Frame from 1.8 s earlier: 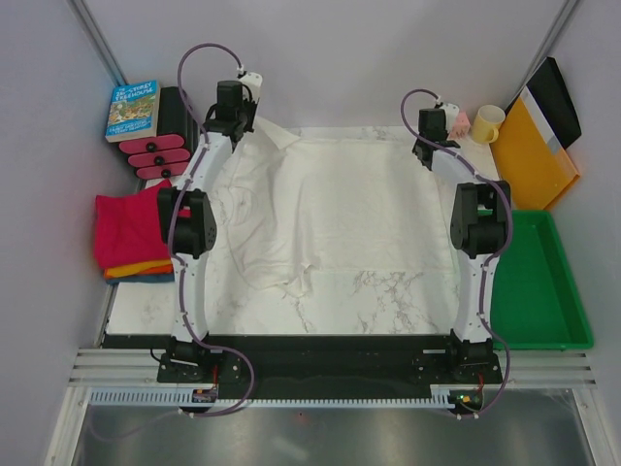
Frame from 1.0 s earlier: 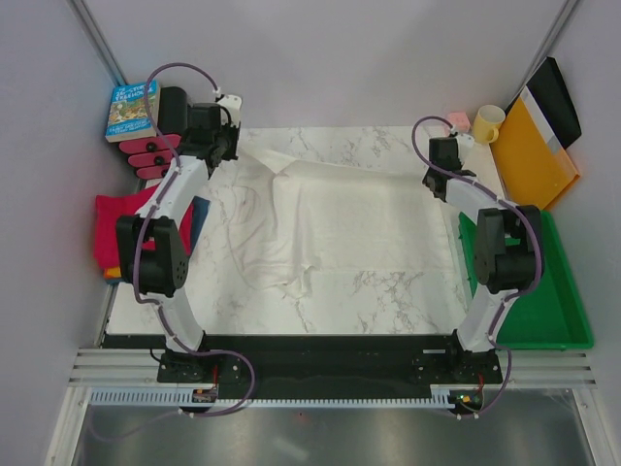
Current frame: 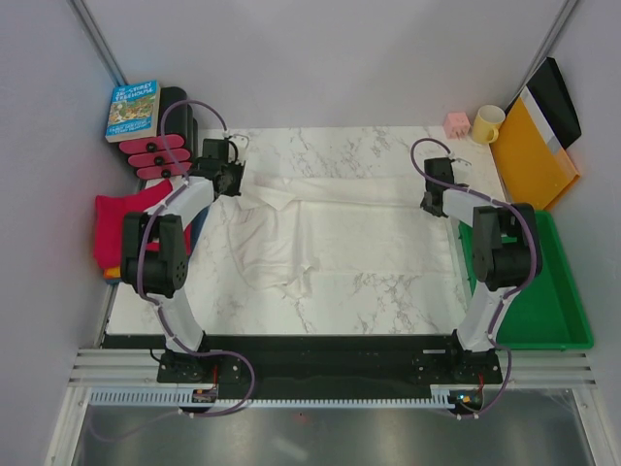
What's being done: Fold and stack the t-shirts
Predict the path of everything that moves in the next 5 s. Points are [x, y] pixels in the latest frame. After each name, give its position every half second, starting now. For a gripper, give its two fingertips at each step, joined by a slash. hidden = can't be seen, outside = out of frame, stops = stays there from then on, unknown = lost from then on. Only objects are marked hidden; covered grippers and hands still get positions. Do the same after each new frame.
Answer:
white t-shirt: [336, 229] [336, 229] [336, 229] [336, 229] [336, 229] [333, 224] [332, 223] [332, 223] [331, 221] [328, 213] [328, 212]
robot's left gripper: [235, 188]/[235, 188] [221, 179]/[249, 186] [257, 149]/[268, 153] [263, 173]/[275, 177] [260, 172]/[272, 176] [245, 155]/[259, 160] [223, 140]/[247, 146] [245, 199]/[246, 199] [251, 205]/[251, 205] [253, 181]/[253, 181] [236, 172]/[258, 176]
robot's right gripper: [437, 210]/[437, 210] [425, 198]/[450, 210] [420, 169]/[420, 169] [414, 187]/[414, 187] [412, 187]/[412, 187] [403, 176]/[403, 176] [388, 169]/[399, 174] [373, 199]/[383, 201] [381, 197]/[391, 200] [387, 206]/[399, 209] [372, 205]/[388, 208]

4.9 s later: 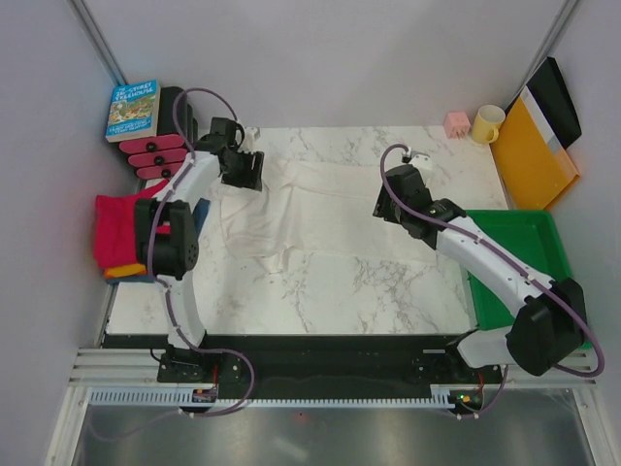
robot's left gripper: [244, 185]/[261, 189] [231, 159]/[247, 162] [240, 140]/[254, 142] [256, 158]/[266, 160] [255, 174]/[265, 175] [258, 174]/[259, 174] [252, 170]/[261, 172] [252, 165]/[256, 165] [252, 169]/[257, 169] [255, 170]/[255, 170] [249, 167]/[249, 167]
robot's right gripper: [378, 206]/[395, 210] [346, 202]/[359, 204] [358, 204]/[371, 206] [361, 208]/[374, 209] [363, 218]/[375, 220] [364, 222]/[376, 223] [362, 224]/[375, 225] [363, 228]/[375, 229] [363, 230]/[375, 231] [363, 230]/[375, 231] [357, 231]/[369, 232]

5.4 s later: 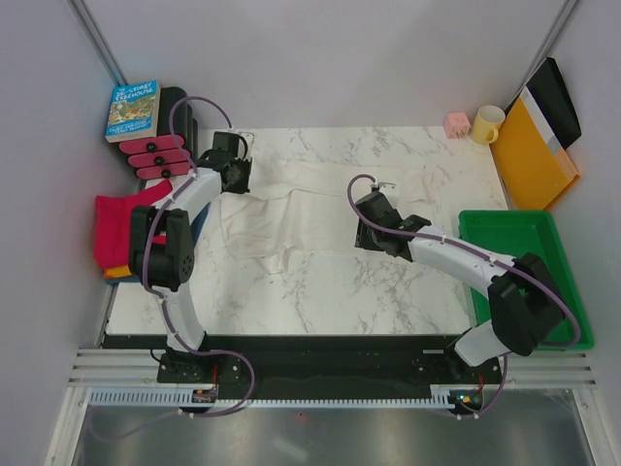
robot's left gripper: [244, 189]/[244, 189] [241, 202]/[246, 203] [241, 167]/[257, 170] [248, 181]/[257, 183] [248, 184]/[257, 186] [249, 189]/[257, 191] stops
robot's right gripper: [359, 239]/[371, 241] [359, 241]/[370, 243] [339, 222]/[342, 222] [292, 198]/[293, 198] [281, 205]/[282, 205] [276, 198]/[278, 198] [278, 187]/[282, 187] [275, 185]/[284, 187] [273, 189]/[277, 189] [277, 192]/[277, 192] [281, 206]/[281, 206]

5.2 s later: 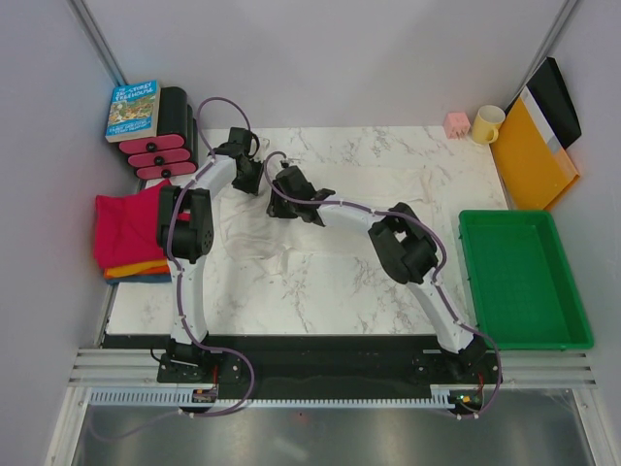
robot's right gripper: [270, 210]/[279, 210] [266, 196]/[275, 196] [288, 211]/[297, 208] [279, 202]/[288, 199] [278, 200]/[287, 197] [273, 193]/[281, 191] [274, 192]/[281, 190] [277, 190]/[279, 189] [283, 192]/[283, 192] [284, 199]/[284, 199] [286, 219]/[286, 219]

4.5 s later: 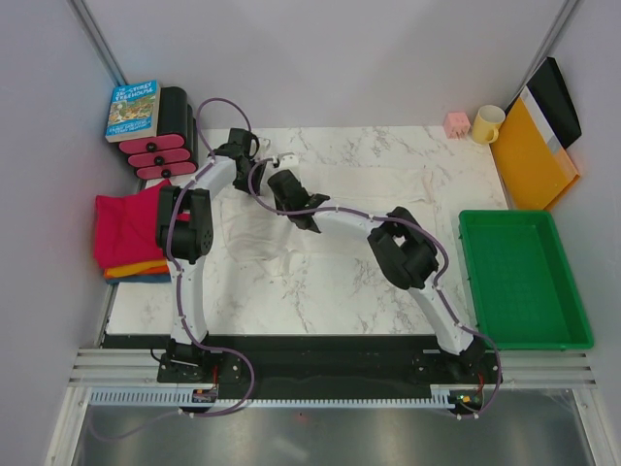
robot's left gripper: [253, 193]/[259, 194] [256, 195]/[263, 196] [253, 193]/[261, 195] [253, 175]/[260, 177] [246, 181]/[253, 182] [230, 181]/[240, 182] [225, 164]/[241, 166] [221, 245]/[235, 250] [229, 257]/[242, 263] [227, 252]/[239, 258] [224, 252]/[237, 258]
robot's right gripper: [284, 199]/[284, 199] [286, 219]/[286, 219] [292, 202]/[313, 199] [388, 176]/[388, 176] [383, 182]/[383, 182] [390, 181]/[390, 181] [378, 165]/[395, 169] [347, 247]/[364, 247] [296, 273]/[313, 269] [273, 277]/[289, 271] [273, 280]/[280, 277]

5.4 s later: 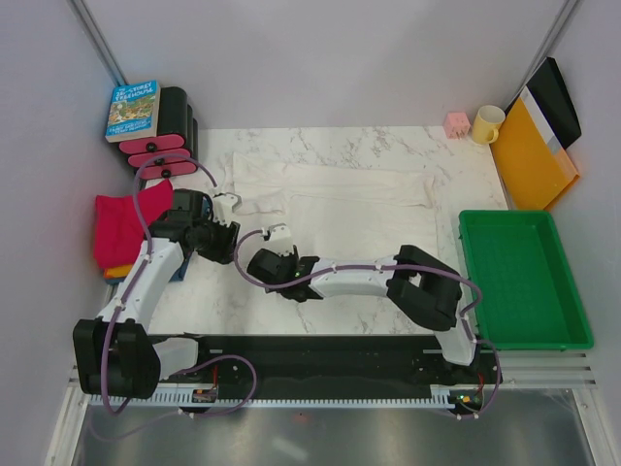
white t-shirt: [331, 215] [332, 215] [334, 215] [338, 215] [341, 216] stops
robot's left gripper: [224, 251]/[237, 257] [223, 252]/[236, 257] [224, 254]/[236, 259] [227, 253]/[238, 258] [234, 242]/[247, 248] [251, 235]/[265, 243] [252, 226]/[266, 234] [257, 219]/[268, 224] [263, 219]/[267, 221] [263, 221]/[263, 221] [254, 227]/[254, 227]
robot's right gripper: [272, 277]/[288, 273] [279, 270]/[279, 270] [255, 242]/[255, 242] [275, 207]/[275, 207] [273, 208]/[273, 208] [286, 200]/[286, 200] [291, 205]/[291, 205] [293, 203]/[293, 203] [292, 203]/[292, 203] [296, 202]/[309, 205] [352, 233]/[369, 237]

